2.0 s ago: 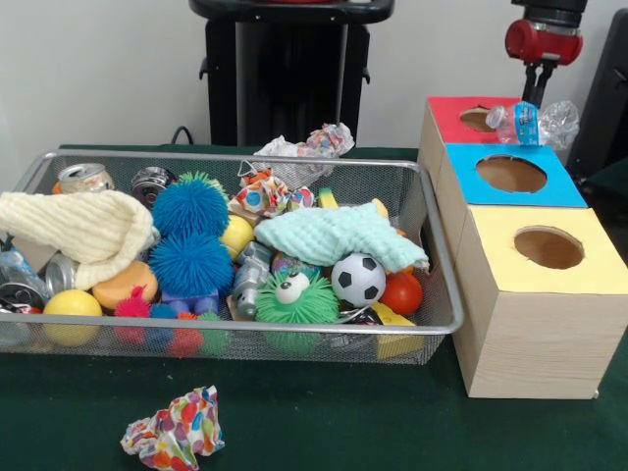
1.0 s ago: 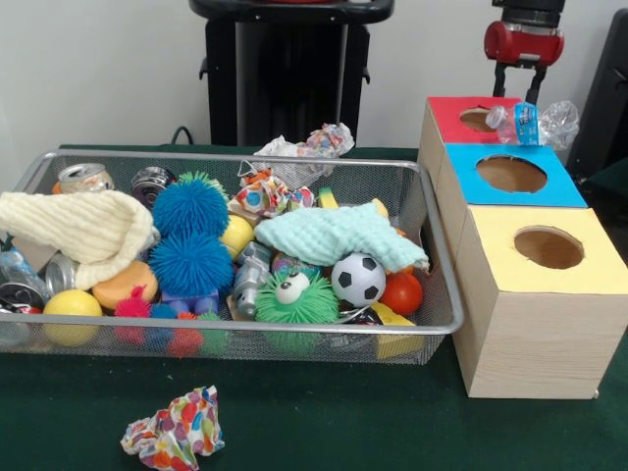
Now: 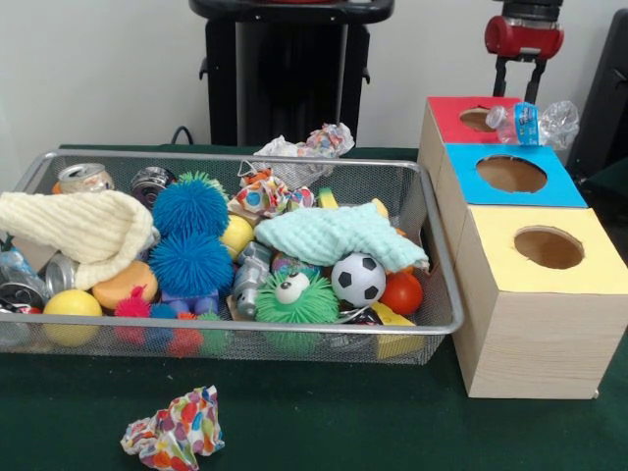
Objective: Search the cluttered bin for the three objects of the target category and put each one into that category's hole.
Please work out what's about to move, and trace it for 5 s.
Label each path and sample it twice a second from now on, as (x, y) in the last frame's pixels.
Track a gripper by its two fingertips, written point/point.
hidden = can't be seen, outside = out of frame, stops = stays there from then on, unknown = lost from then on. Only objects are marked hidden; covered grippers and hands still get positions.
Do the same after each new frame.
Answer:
gripper: (520, 104)/(498, 103) (536, 93)/(515, 92) (537, 82)/(516, 81) (527, 81)/(516, 80) (520, 79)/(520, 79) (515, 75)/(515, 75) (516, 73)/(516, 73) (522, 80)/(522, 80) (520, 85)/(520, 85) (516, 89)/(516, 89) (514, 93)/(514, 93)

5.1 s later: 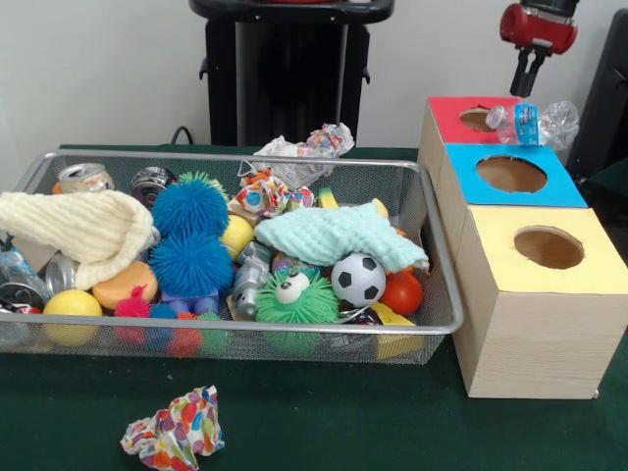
gripper: (516, 93)/(516, 93) (533, 95)/(533, 95) (542, 94)/(542, 94) (538, 99)/(538, 99) (533, 102)/(533, 102) (541, 107)/(541, 107) (548, 115)/(548, 115) (555, 118)/(555, 118) (559, 116)/(559, 116) (558, 117)/(558, 117) (549, 125)/(549, 125)

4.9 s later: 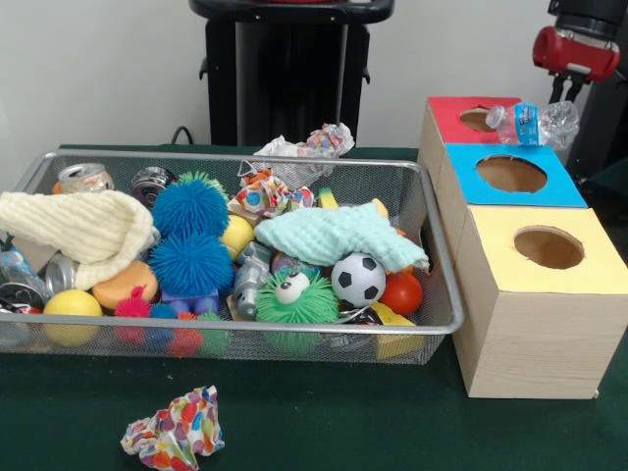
gripper: (550, 124)/(550, 124) (546, 131)/(546, 131) (546, 132)/(546, 132) (546, 132)/(546, 132) (551, 131)/(551, 131) (552, 132)/(552, 132) (542, 137)/(542, 137) (545, 139)/(545, 139) (550, 140)/(550, 140) (557, 141)/(557, 141) (555, 140)/(555, 140)

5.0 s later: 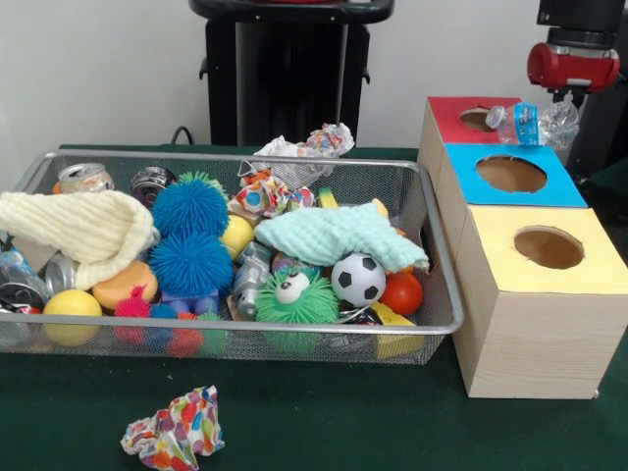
gripper: (555, 140)/(555, 140) (541, 139)/(541, 139) (541, 136)/(541, 136) (544, 132)/(544, 132) (548, 129)/(548, 129) (544, 124)/(544, 124) (527, 128)/(527, 128) (523, 128)/(523, 128) (524, 128)/(524, 128) (536, 129)/(536, 129) (552, 129)/(552, 129)

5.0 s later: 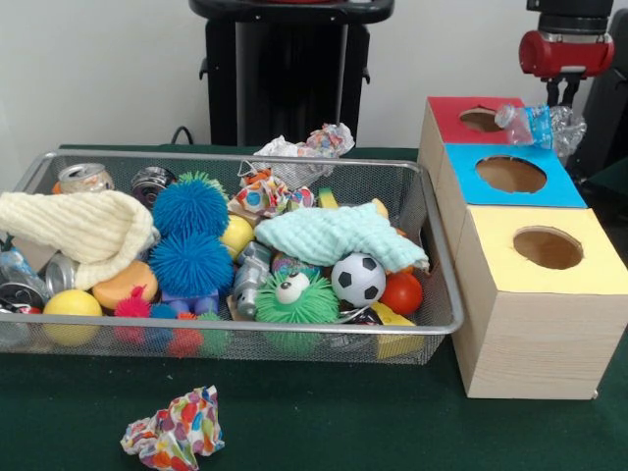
gripper: (551, 130)/(551, 130) (552, 129)/(552, 129) (554, 126)/(554, 126) (561, 112)/(561, 112) (569, 102)/(569, 102) (576, 96)/(576, 96) (575, 96)/(575, 96) (579, 94)/(579, 94) (582, 87)/(582, 87) (558, 82)/(558, 82) (551, 80)/(551, 80)

